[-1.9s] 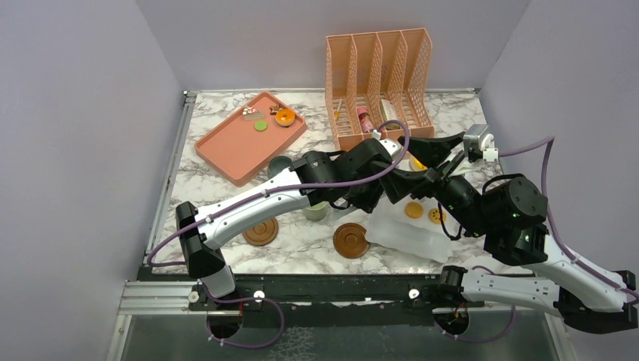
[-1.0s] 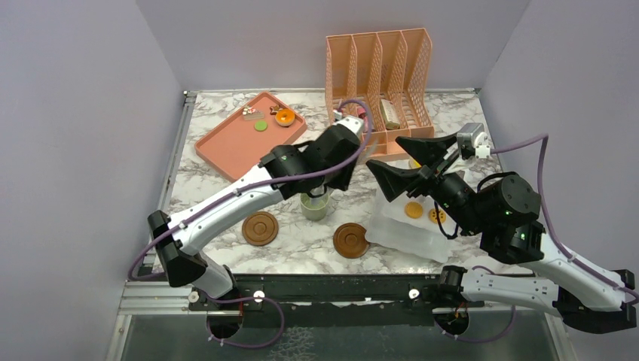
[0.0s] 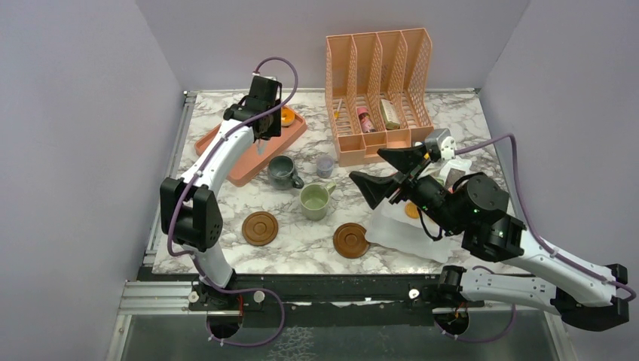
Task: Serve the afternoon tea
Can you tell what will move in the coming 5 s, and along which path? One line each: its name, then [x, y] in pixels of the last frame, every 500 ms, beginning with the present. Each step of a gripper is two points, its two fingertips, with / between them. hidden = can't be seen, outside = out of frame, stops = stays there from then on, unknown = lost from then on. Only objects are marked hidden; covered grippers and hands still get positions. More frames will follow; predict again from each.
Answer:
metal serving tongs: [274, 131] [275, 131] [275, 133] [269, 143] [263, 149] [261, 149] [260, 149] [259, 148] [258, 148] [258, 146] [258, 139]
robot's left gripper: [261, 131]/[273, 131] [266, 134]/[279, 135] [264, 133]/[278, 134] [266, 137]/[280, 138] [266, 137]/[280, 137] [249, 133]/[268, 137] [249, 144]/[266, 151] [247, 147]/[261, 154] [249, 146]/[262, 152] [250, 145]/[260, 150] [250, 140]/[260, 143]

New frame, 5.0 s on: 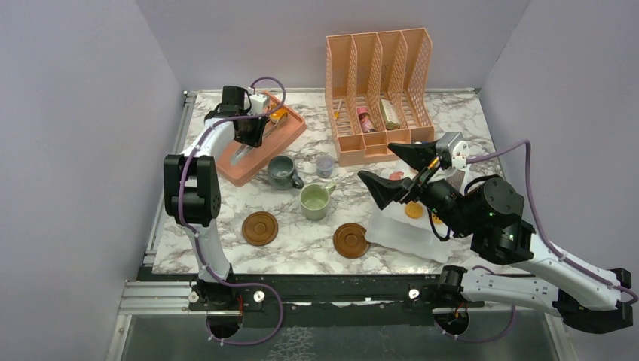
metal serving tongs: [258, 139] [256, 133] [276, 136] [321, 159] [341, 185] [359, 200] [367, 206] stops
orange donut: [278, 114] [271, 110] [294, 113] [349, 138] [371, 165] hidden hidden hidden hidden hidden hidden
robot's left gripper: [250, 140]/[260, 143] [249, 136]/[259, 138] [260, 133]/[271, 134] [314, 160]/[325, 164] [336, 186]/[346, 192] [352, 200]/[361, 207] [361, 207]/[370, 215] stops
robot's right gripper: [360, 170]/[387, 144] [359, 171]/[386, 144] [365, 169]/[392, 142] [373, 165]/[401, 140] [372, 161]/[400, 136] [369, 161]/[397, 137] stops

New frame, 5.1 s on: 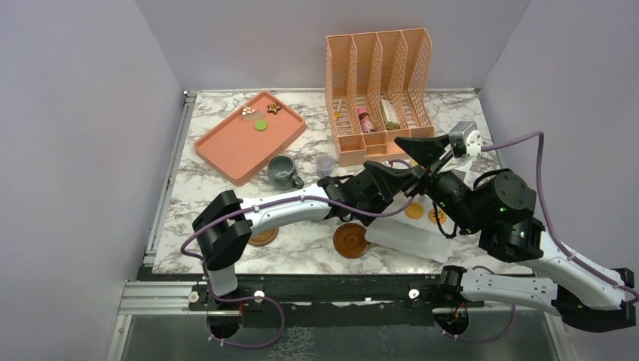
metal serving tongs: [371, 207] [371, 209] [371, 210] [365, 215] [351, 227] [348, 228] [348, 228] [347, 225] [344, 218] [339, 208] [326, 180]
robot's left gripper: [363, 205]/[373, 216] [360, 206]/[370, 217] [359, 205]/[368, 216] [358, 205]/[369, 217] [358, 204]/[367, 215] [345, 205]/[353, 214] [348, 213]/[355, 223] [348, 220]/[350, 222] [344, 211]/[344, 211] [336, 200]/[336, 200] [314, 173]/[314, 173]
robot's right gripper: [366, 160]/[394, 137] [366, 160]/[393, 137] [364, 161]/[392, 138] [364, 161]/[392, 138] [362, 161]/[390, 138] [366, 161]/[393, 137] [370, 160]/[397, 137] [371, 160]/[398, 136] [367, 161]/[394, 137] [364, 160]/[392, 136] [353, 165]/[378, 142]

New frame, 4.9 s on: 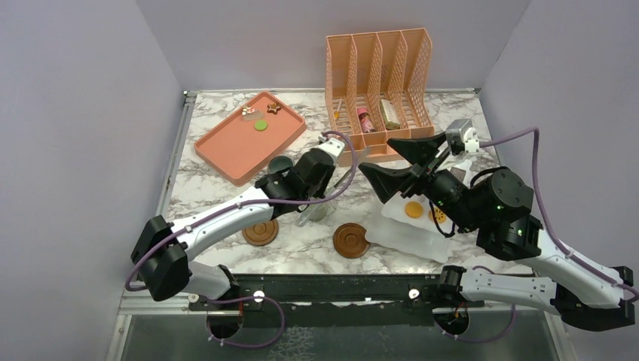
metal serving tongs: [333, 186] [304, 162] [289, 153] [289, 157] [293, 155] [297, 156] [298, 158] [299, 155] [297, 155] [275, 158] [230, 167]
robot's left gripper: [322, 180]/[322, 180] [290, 161]/[290, 161] [282, 157]/[282, 157] [283, 161]/[283, 161] [286, 158]/[286, 158] [286, 160]/[286, 160] [284, 158]/[284, 158] [290, 156]/[290, 157] [292, 158]/[292, 158] [272, 161]/[272, 161] [216, 170]/[216, 170]
robot's right gripper: [359, 163]/[385, 139] [315, 180]/[334, 163] [288, 174]/[304, 167] [281, 158]/[298, 154] [289, 152]/[301, 149] [298, 161]/[306, 159] [301, 166]/[307, 164] [298, 159]/[304, 157] [289, 163]/[304, 156] [308, 166]/[328, 153] [324, 168]/[343, 153]

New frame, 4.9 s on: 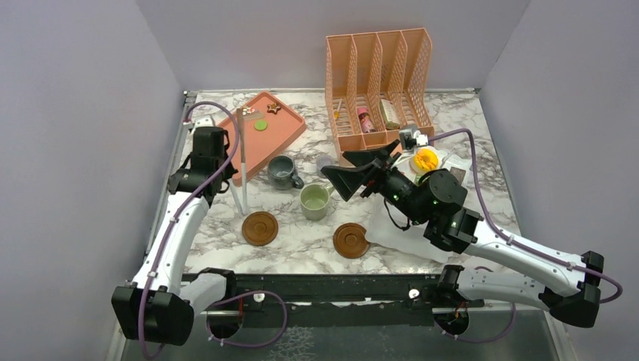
metal serving tongs: [236, 163] [202, 191] [201, 203] [203, 207] [203, 207] [203, 207] [203, 207] [204, 205] [204, 203] [199, 194] [193, 183]
robot's left gripper: [224, 167]/[224, 167] [184, 201]/[184, 201] [189, 211]/[189, 211] [186, 216]/[196, 207] [183, 213]/[203, 194] [189, 215]/[209, 196] [193, 215]/[210, 198] [195, 216]/[210, 202] [195, 217]/[210, 205] [198, 215]/[210, 204] [194, 197]/[206, 187]
robot's right gripper: [323, 167]/[342, 153] [328, 174]/[348, 158] [333, 174]/[351, 158] [337, 174]/[355, 157] [334, 173]/[353, 157] [333, 170]/[354, 155] [341, 168]/[361, 153] [347, 173]/[366, 158] stops

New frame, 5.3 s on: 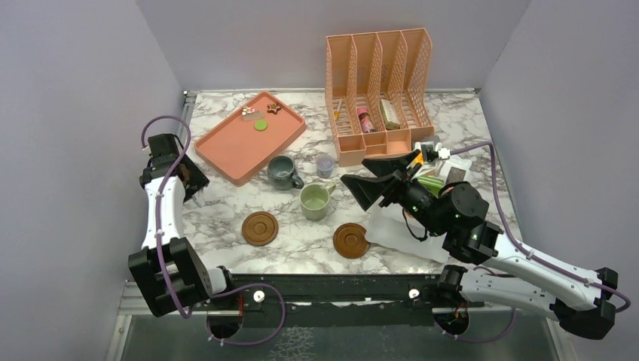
metal serving tongs: [187, 176] [195, 146] [219, 131] [245, 131] [251, 131] [252, 131] [253, 132] [255, 132] [270, 142] [285, 152] [304, 170]
green macaron: [261, 125] [261, 125] [261, 125] [261, 125] [261, 125] hidden hidden hidden hidden hidden [329, 156]
robot's left gripper: [193, 194]/[204, 185] [183, 161]/[194, 155] [217, 134]/[228, 131] [241, 137]/[252, 136] [245, 135]/[256, 135] [246, 136]/[257, 136] [247, 138]/[258, 138] [247, 138]/[257, 138] [250, 135]/[260, 135] [267, 138]/[277, 139] [300, 175]/[310, 179]
robot's right gripper: [343, 175]/[362, 160] [341, 176]/[360, 160] [334, 173]/[356, 156] [327, 172]/[350, 155] [330, 169]/[353, 153] [331, 168]/[354, 152] [330, 168]/[354, 152] [331, 168]/[355, 151] [335, 166]/[359, 150] [346, 162]/[370, 146] [360, 150]/[387, 135]

